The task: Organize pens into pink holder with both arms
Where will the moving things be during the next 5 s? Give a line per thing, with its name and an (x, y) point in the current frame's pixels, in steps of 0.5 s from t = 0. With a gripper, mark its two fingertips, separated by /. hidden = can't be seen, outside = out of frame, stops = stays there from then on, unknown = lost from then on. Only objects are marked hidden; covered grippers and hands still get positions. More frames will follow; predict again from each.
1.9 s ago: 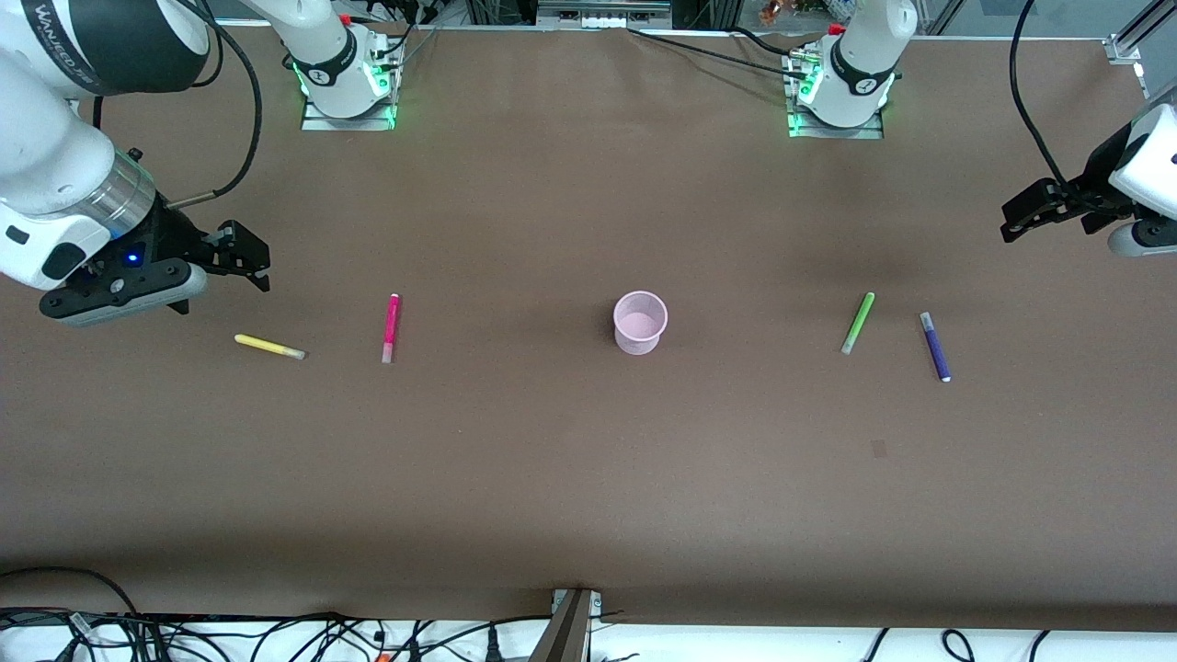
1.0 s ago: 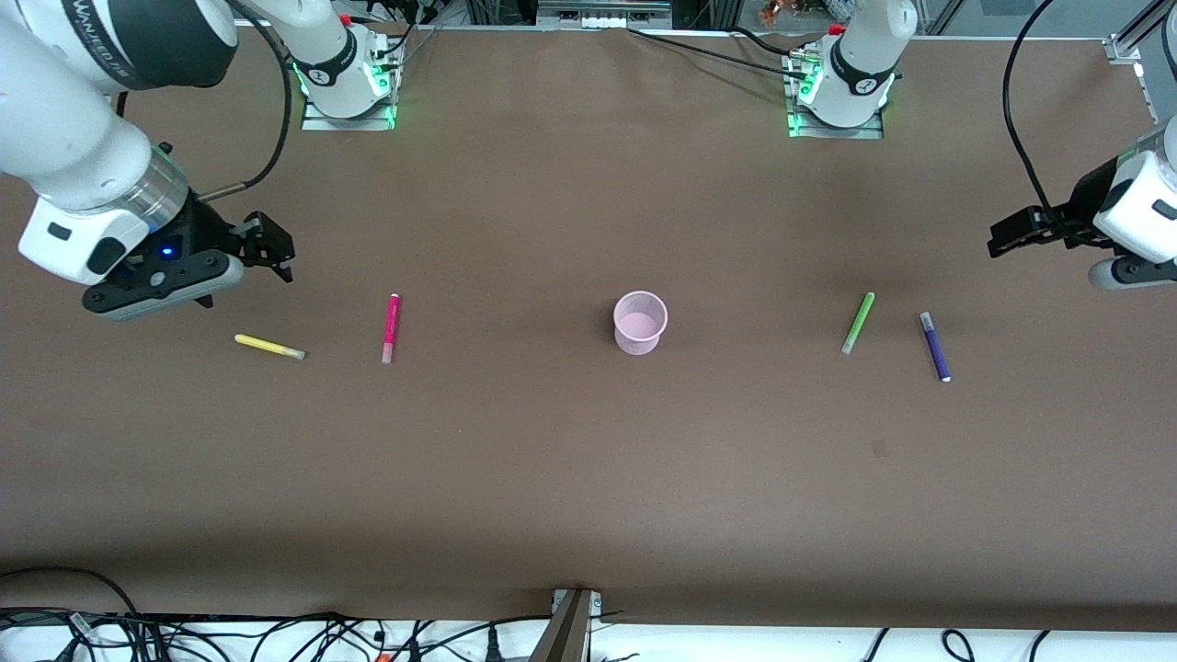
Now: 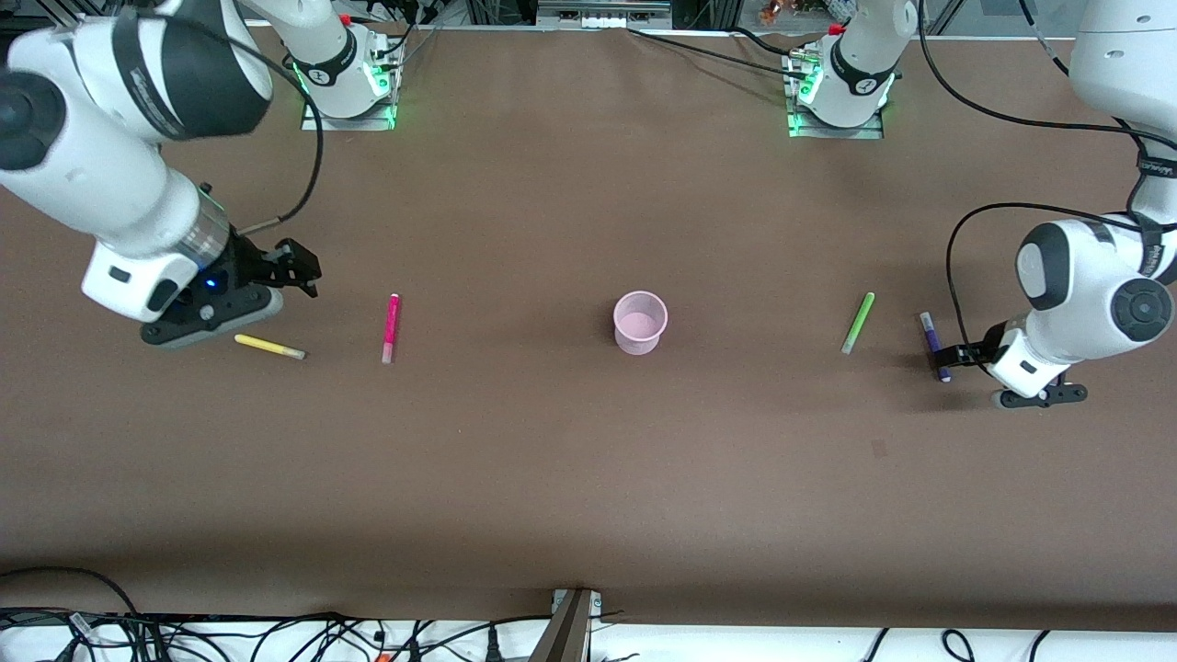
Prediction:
pink pen: (390, 327) (390, 327) (390, 327) (390, 327) (390, 327) (390, 327) (390, 327) (391, 327) (393, 326) (408, 322) (433, 314)
purple pen: (934, 346) (934, 346) (932, 346) (928, 347) (924, 349) (887, 347) (796, 340) (723, 348) (666, 355) (636, 340) (624, 329)
robot's left gripper: (939, 363)/(989, 358) (924, 365)/(961, 363) (929, 365)/(955, 365) (936, 367)/(945, 367) (936, 374)/(945, 374) (897, 367)/(907, 369) (788, 353)/(796, 358) (685, 364)/(691, 373) (644, 352)/(648, 363) (606, 339)/(609, 349) (603, 329)/(606, 339)
robot's right gripper: (243, 316)/(310, 294) (271, 332)/(332, 319) (298, 314)/(355, 308) (351, 308)/(399, 305) (360, 303)/(405, 301) (371, 303)/(409, 301) (383, 302)/(403, 301) (389, 302)/(397, 302) (391, 297)/(399, 297) (403, 286)/(412, 287) (441, 272)/(450, 274)

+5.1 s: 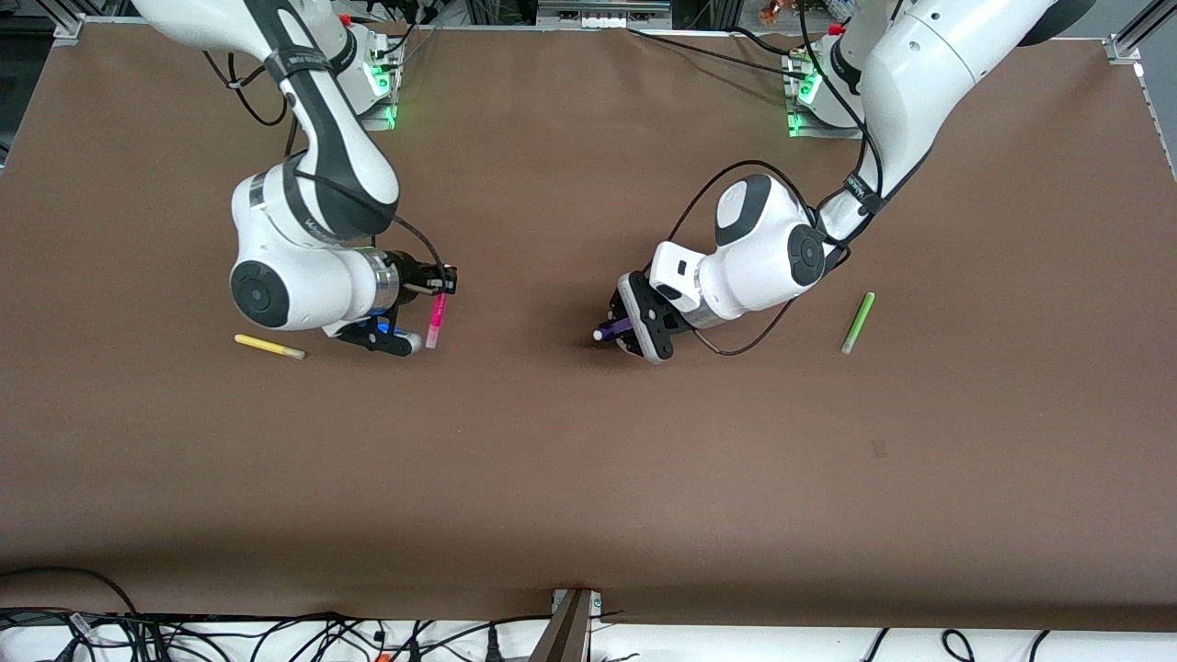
pink pen: (438, 313) (448, 315) (508, 302) (625, 290) (679, 294) (679, 298) (668, 308) (662, 313) (662, 313) (661, 313) (649, 318)
robot's left gripper: (602, 326)/(607, 337) (638, 299)/(659, 345) (757, 305)/(788, 351) (888, 311)/(930, 353) (938, 291)/(999, 319) (999, 275)/(1074, 273) (1029, 248)/(1103, 241) (1039, 251)/(1115, 247) stops
robot's right gripper: (443, 272)/(452, 274) (457, 274)/(465, 278) (513, 266)/(519, 273) (652, 266)/(655, 276) (712, 282)/(714, 292) (709, 283)/(712, 293) (696, 289)/(699, 298) (690, 291)/(693, 300) (689, 292)/(693, 301) (688, 291)/(692, 299) (674, 277)/(690, 313)

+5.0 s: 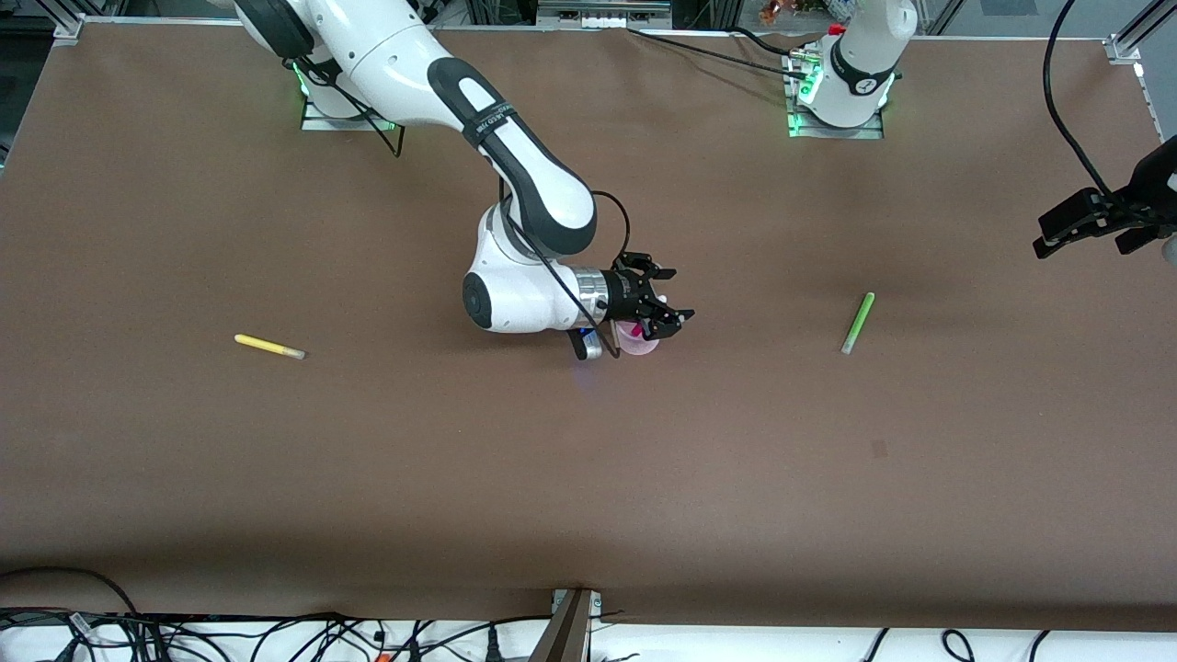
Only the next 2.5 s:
robot's right gripper: (674, 277)/(690, 313) (656, 255)/(686, 297) (519, 269)/(559, 308) (340, 297)/(396, 309) (227, 243)/(293, 240) (211, 219)/(283, 211)

